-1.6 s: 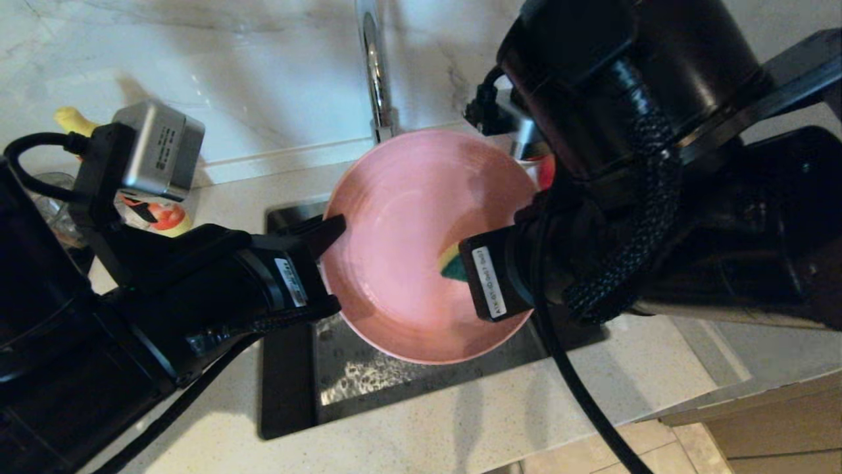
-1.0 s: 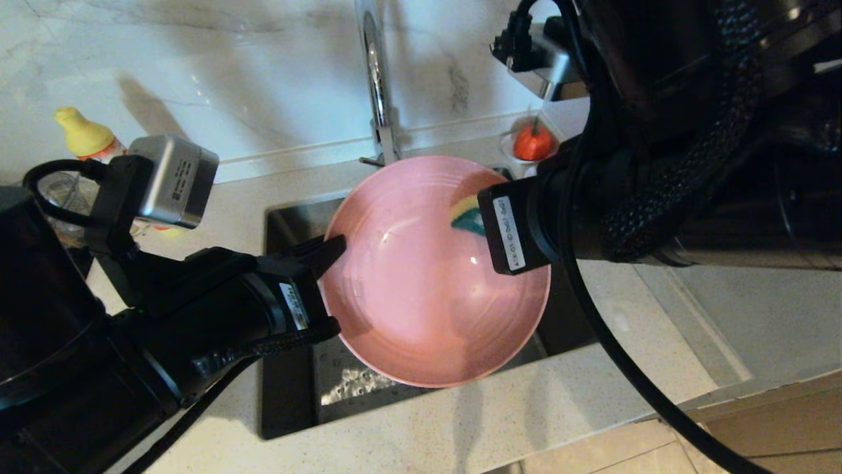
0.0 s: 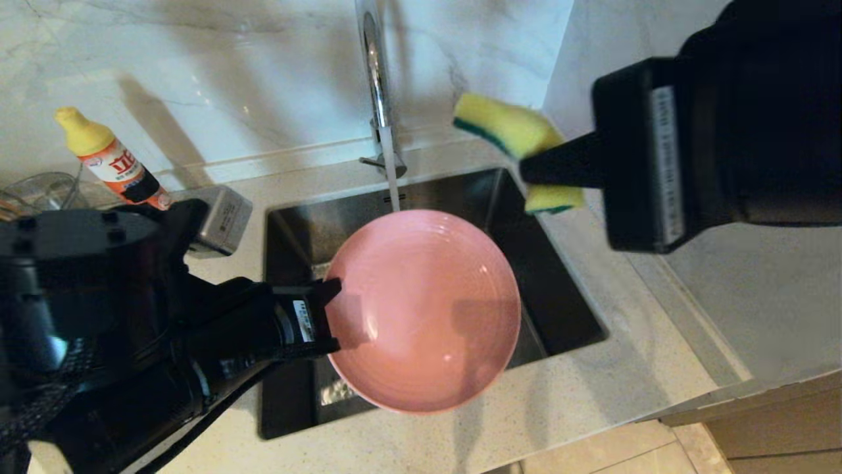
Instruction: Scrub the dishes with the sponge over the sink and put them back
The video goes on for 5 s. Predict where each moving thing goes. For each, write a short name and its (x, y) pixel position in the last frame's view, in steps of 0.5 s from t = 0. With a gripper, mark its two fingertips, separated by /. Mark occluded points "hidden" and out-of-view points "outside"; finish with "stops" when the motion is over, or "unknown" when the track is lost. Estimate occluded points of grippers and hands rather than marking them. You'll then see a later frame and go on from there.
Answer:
pink plate: (421, 311) (416, 289) (411, 268) (415, 255) (423, 261) (412, 262) (384, 250) (353, 244) (312, 222) (280, 194) (251, 153)
yellow and green sponge: (522, 151) (557, 178) (592, 204) (612, 224) (612, 229) (610, 231) (608, 236) (607, 238) (608, 244) (609, 242) (600, 248)
robot's left gripper: (344, 278)/(345, 278) (329, 295)/(330, 295) (342, 258)/(343, 258) (364, 252)/(364, 252) (372, 254)/(373, 254) (360, 270)/(361, 269) (328, 239)/(328, 239) (301, 226)/(302, 226) (252, 205)/(253, 205) (212, 172)/(214, 172) (167, 124)/(169, 124)
robot's right gripper: (544, 138)/(546, 137) (610, 153)/(612, 153) (623, 203)/(625, 202) (627, 220)/(629, 220) (627, 223)/(629, 223) (627, 223)/(629, 222) (622, 227)/(623, 227) (622, 233)/(624, 232) (621, 240)/(623, 240) (623, 238)/(625, 238) (613, 242)/(614, 242)

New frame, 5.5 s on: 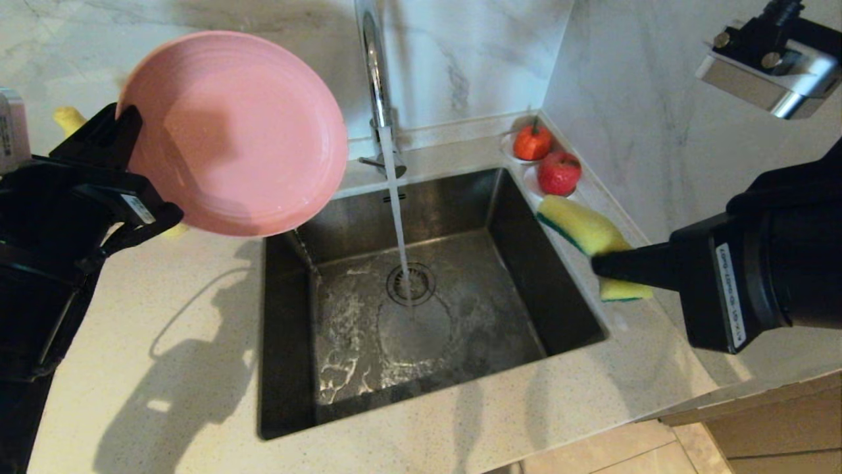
pink plate: (230, 133) (226, 180) (202, 266) (163, 270) (139, 272) (129, 280) (124, 293) (119, 311) (114, 330) stops
yellow and green sponge: (596, 249) (596, 275) (589, 293) (589, 301) (583, 268) (571, 244) (559, 235) (550, 234) (541, 233) stops
robot's left gripper: (134, 101)/(136, 102) (138, 146)/(140, 146) (99, 250)/(100, 249) (61, 267)/(63, 266) (32, 276)/(33, 275) (25, 282)/(26, 281) (34, 308)/(35, 308) (26, 345)/(27, 344) (22, 371)/(29, 368) outside/(39, 323) (58, 248)/(105, 229)
robot's right gripper: (607, 243)/(609, 243) (606, 270)/(607, 269) (603, 288)/(605, 287) (606, 301)/(608, 300) (598, 275)/(600, 274) (587, 232)/(589, 231) (558, 231)/(560, 230) (542, 231)/(544, 230) stops

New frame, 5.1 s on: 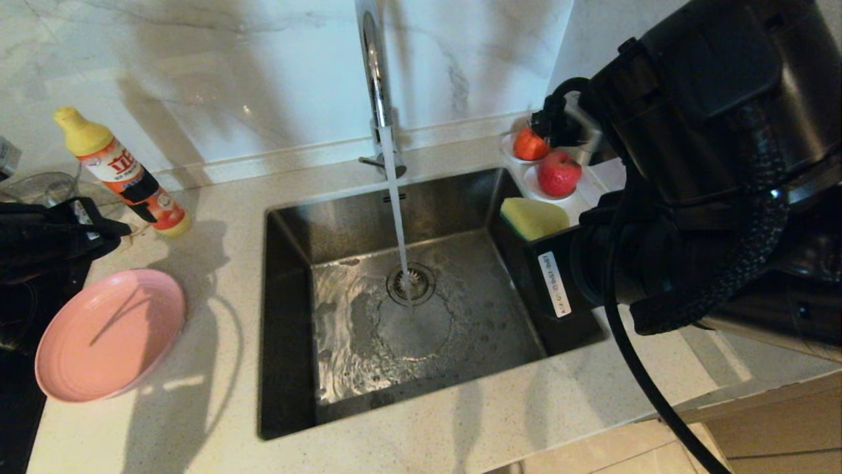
yellow and green sponge: (542, 234) (546, 234) (549, 237) (551, 239) (553, 246) (563, 255) (596, 269) (630, 295) (638, 319) (637, 331) (637, 342)
robot's left gripper: (99, 228)/(128, 218) (169, 189)/(171, 189) outside outside outside outside stops
robot's right gripper: (546, 234)/(548, 233) (551, 234)/(553, 234) (554, 240)/(556, 239) (557, 240)/(559, 239) (558, 247)/(560, 246) (562, 254)/(564, 253) (601, 270)/(603, 269) (640, 292)/(642, 292) (643, 321)/(644, 320) (640, 342)/(642, 341) (636, 345)/(638, 345)

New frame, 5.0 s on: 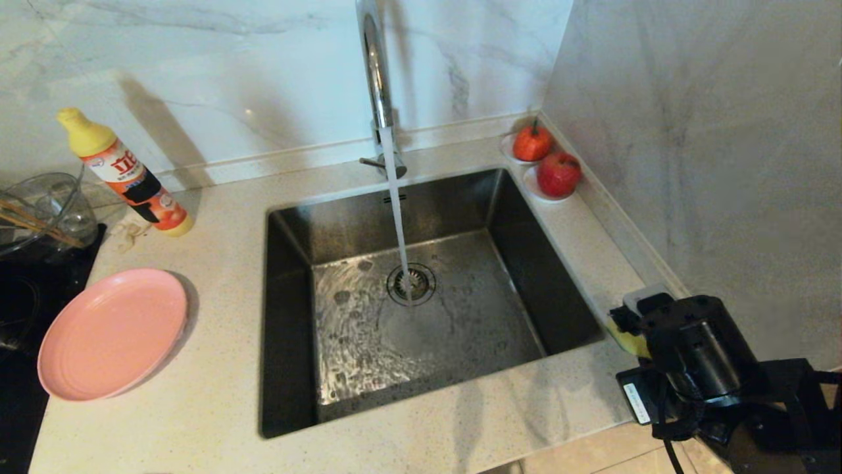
yellow and green sponge: (637, 342) (643, 350) (634, 341) (633, 325) (627, 318) (623, 318) stops
robot's right gripper: (636, 345)/(638, 345) (645, 353)/(647, 353) (633, 344)/(635, 343) (631, 326)/(632, 326) (625, 319)/(626, 318) (623, 320)/(625, 319) (605, 320)/(646, 309) (601, 319)/(662, 303) (599, 308)/(669, 290) (600, 284)/(657, 270) (640, 240)/(642, 240)

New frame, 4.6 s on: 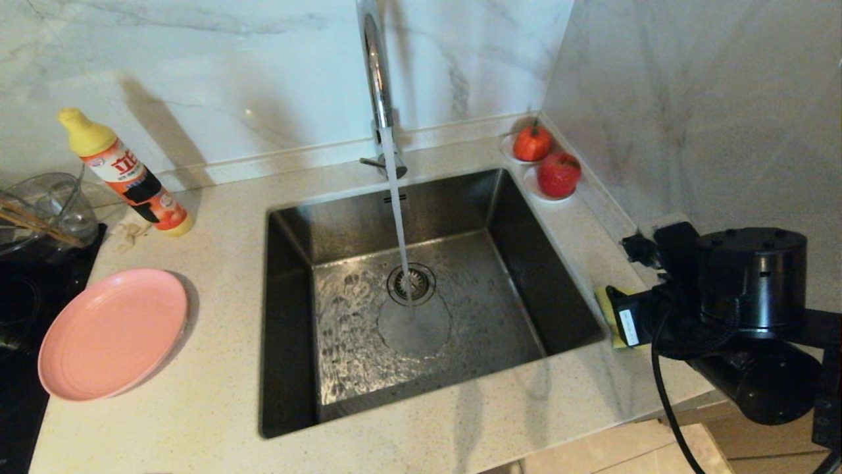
robot's right gripper: (608, 276)/(656, 265) (645, 237)/(647, 237) (689, 241)/(691, 240) (763, 267)/(764, 265) outside outside outside outside outside stops

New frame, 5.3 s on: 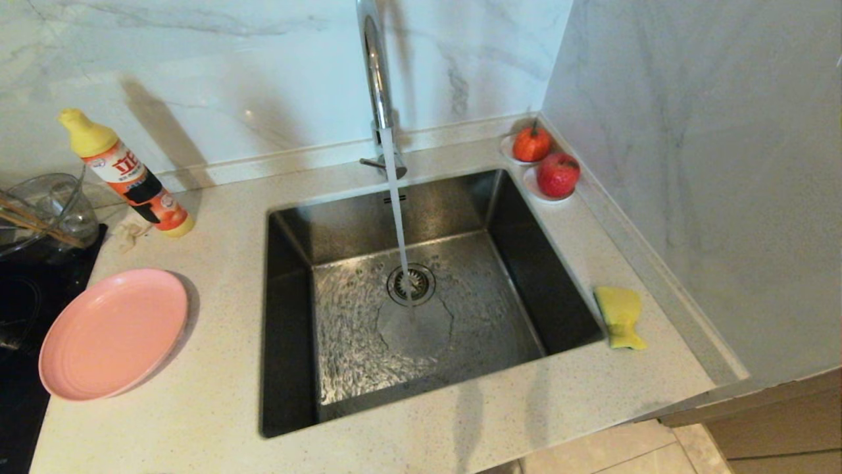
robot's left gripper: outside outside outside outside outside outside outside outside outside outside (236, 223)/(237, 222)

